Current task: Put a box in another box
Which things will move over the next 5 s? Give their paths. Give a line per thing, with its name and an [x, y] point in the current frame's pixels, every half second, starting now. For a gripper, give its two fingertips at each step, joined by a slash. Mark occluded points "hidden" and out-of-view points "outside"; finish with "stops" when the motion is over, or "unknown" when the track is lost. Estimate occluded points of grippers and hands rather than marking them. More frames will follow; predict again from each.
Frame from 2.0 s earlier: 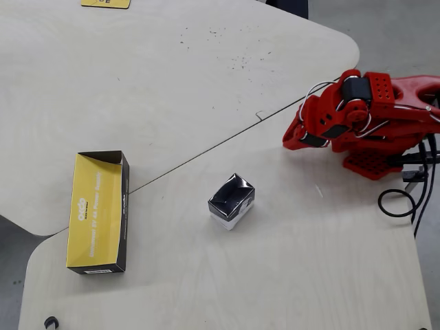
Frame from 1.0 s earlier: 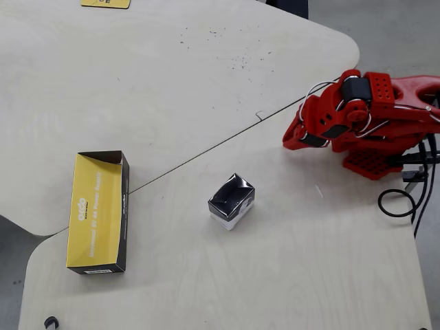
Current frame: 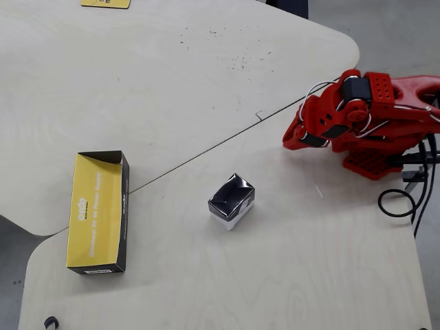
gripper: [284, 144]/[284, 144] [284, 144]/[284, 144] [284, 145]/[284, 145] [255, 110]/[249, 117] [234, 91]/[210, 85] [260, 154]/[233, 174] [228, 150]/[231, 186] [211, 169]/[230, 204] [218, 186]/[239, 219] [215, 186]/[235, 219] [222, 179]/[239, 211]

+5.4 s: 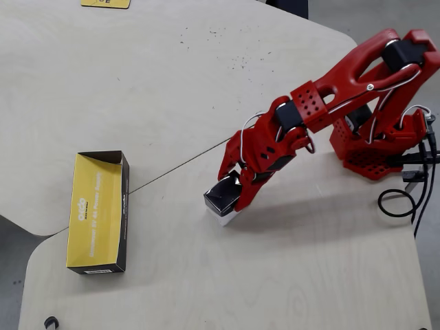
small black and white box: [227, 198] [211, 195] [174, 216] [132, 226] [104, 203] stops
gripper: [219, 183]/[233, 209] [210, 182]/[214, 202] [184, 204]/[169, 216] [137, 217]/[117, 223] [113, 196]/[93, 198] [119, 198]/[99, 202] [122, 192]/[92, 199] [140, 175]/[110, 193] [222, 145]/[216, 158] [271, 146]/[271, 146] [272, 146]/[272, 146]

